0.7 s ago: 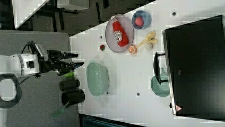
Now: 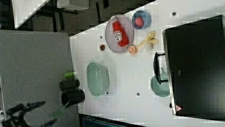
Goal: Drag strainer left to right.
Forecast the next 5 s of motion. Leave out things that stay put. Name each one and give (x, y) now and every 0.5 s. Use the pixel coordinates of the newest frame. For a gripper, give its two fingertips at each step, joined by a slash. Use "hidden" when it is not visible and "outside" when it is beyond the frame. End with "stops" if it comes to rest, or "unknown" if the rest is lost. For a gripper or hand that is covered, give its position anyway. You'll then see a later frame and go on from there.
green oval strainer: (98, 79) (98, 79) (98, 79) (98, 79) (98, 79) (98, 79) (98, 79) (102, 79) (109, 77) (117, 75) (123, 74)
black robot gripper: (45, 102)/(57, 120) (59, 94)/(66, 109) (72, 85)/(76, 98) (86, 80)/(88, 91) (96, 77)/(98, 88) (98, 73)/(100, 86) (99, 70)/(101, 84) (105, 71)/(106, 85) (112, 69)/(113, 84) (120, 66)/(122, 82) (127, 65)/(129, 82)

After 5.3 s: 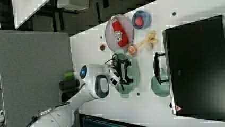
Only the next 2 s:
green oval strainer: (127, 74) (134, 73) (136, 74) stops
black robot gripper: (131, 64)/(133, 81) (141, 64)/(142, 81) (143, 64)/(145, 80) (136, 63)/(140, 78) (117, 60)/(126, 73)

